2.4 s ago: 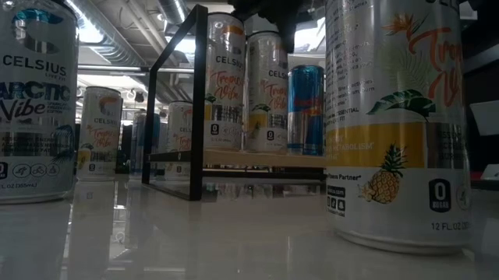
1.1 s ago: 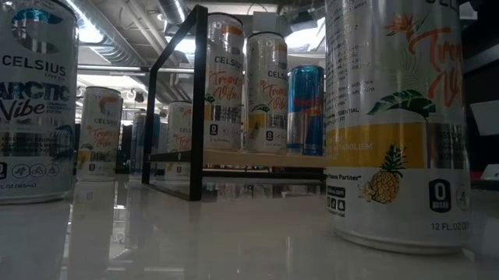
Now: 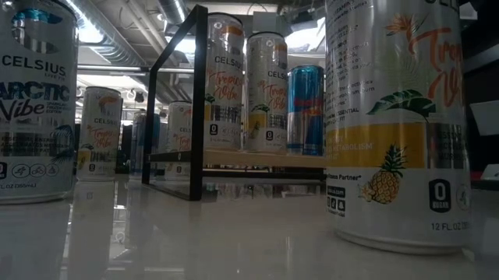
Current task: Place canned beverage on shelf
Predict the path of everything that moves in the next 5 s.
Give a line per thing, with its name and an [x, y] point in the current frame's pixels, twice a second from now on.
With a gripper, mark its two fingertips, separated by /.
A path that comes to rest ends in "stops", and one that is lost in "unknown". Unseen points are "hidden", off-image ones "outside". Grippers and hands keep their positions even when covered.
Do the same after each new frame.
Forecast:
white and blue Celsius Arctic Vibe can: [34, 98] [34, 98] [34, 98] [36, 86] hidden hidden hidden [223, 31] [232, 70] [239, 88] [241, 95]
robot's left gripper: [15, 27]/outside [25, 67]/[14, 47] [23, 85]/[26, 75] [25, 73]/[28, 62] outside outside outside [211, 27]/[227, 15] [226, 63]/[242, 55] [226, 74]/[242, 66] [213, 91]/[228, 85]
robot's right gripper: [349, 34]/[344, 50] [349, 33]/[344, 50] [349, 33]/[344, 50] [349, 33]/[344, 50] [349, 33]/[344, 50] [350, 36]/[345, 52] [354, 42]/[349, 57] stops

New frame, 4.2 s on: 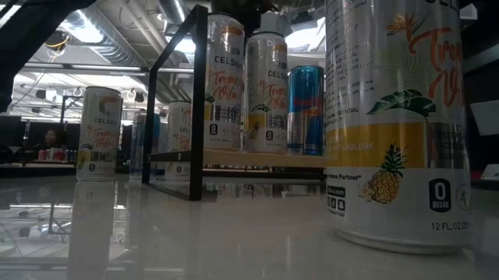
white and blue Celsius Arctic Vibe can: [237, 84] [239, 91] [241, 97] [243, 103] stops
robot's left gripper: [228, 69]/[244, 60] [220, 81]/[236, 74] [216, 93]/[230, 87] [226, 96]/[240, 90] [233, 106]/[247, 101] [236, 106]/[254, 100] [231, 106]/[249, 100] [231, 106]/[249, 100] [231, 106]/[250, 100] [228, 105]/[251, 96] [241, 76]/[264, 62]

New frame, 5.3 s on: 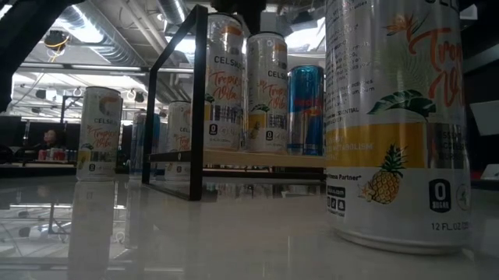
white and blue Celsius Arctic Vibe can: hidden hidden hidden hidden hidden hidden hidden hidden hidden [19, 130] [49, 82]
robot's left gripper: [233, 60]/[255, 42] [225, 29]/[244, 0] outside outside outside outside outside outside outside outside/[5, 140] [54, 97]/[71, 88]

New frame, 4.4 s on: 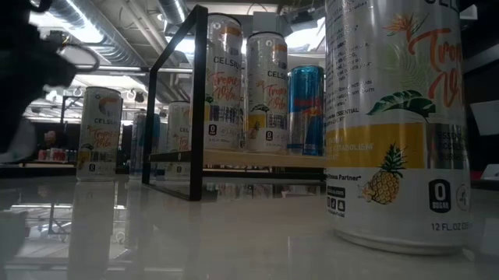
white and blue Celsius Arctic Vibe can: [12, 140] [43, 92] [73, 43] [97, 5] hidden hidden hidden hidden [313, 4] stops
robot's left gripper: outside [46, 107]/[65, 100] [90, 61]/[99, 37] outside outside outside outside outside stops
robot's right gripper: [359, 49]/[353, 63] [359, 49]/[353, 63] [359, 49]/[353, 63] [359, 49]/[353, 63] [359, 48]/[353, 63] outside/[348, 21] outside outside outside outside outside

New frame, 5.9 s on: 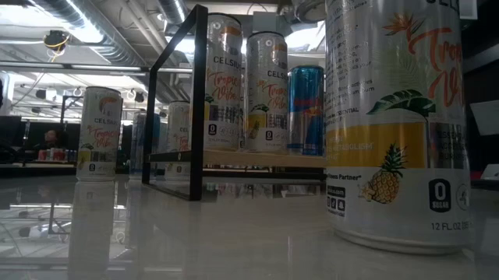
white and blue Celsius Arctic Vibe can: [315, 7] [318, 11] [319, 14] [320, 18] [320, 21] [320, 24] [320, 25] [320, 25] [320, 25] [318, 25] [314, 24]
robot's right gripper: outside outside/[307, 1] [313, 5]/[317, 17] [308, 16]/[313, 26] [308, 18]/[313, 28] [311, 27]/[314, 33] [312, 29]/[315, 34] [312, 31]/[316, 37] [312, 29]/[315, 36] [310, 21]/[313, 31] [304, 24]/[308, 33]

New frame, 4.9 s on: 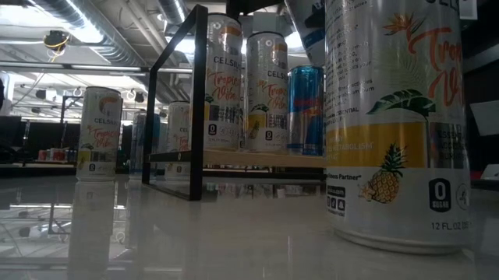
white and blue Celsius Arctic Vibe can: [315, 24] [312, 23] [312, 23] [311, 23] [308, 23] [297, 22] [271, 15] [239, 18] [207, 29] [196, 67] [193, 96]
robot's left gripper: outside [287, 4]/outside [285, 8]/outside [288, 1]/outside [288, 1]/outside outside outside outside outside [196, 38]/[204, 21] [196, 69]/[206, 56]
robot's right gripper: [306, 22]/[310, 31] [302, 26]/[306, 34] [302, 25]/[306, 34] [302, 25]/[306, 34] [301, 23]/[306, 35] [314, 0]/[318, 19] outside/[341, 10] outside/[347, 3] stops

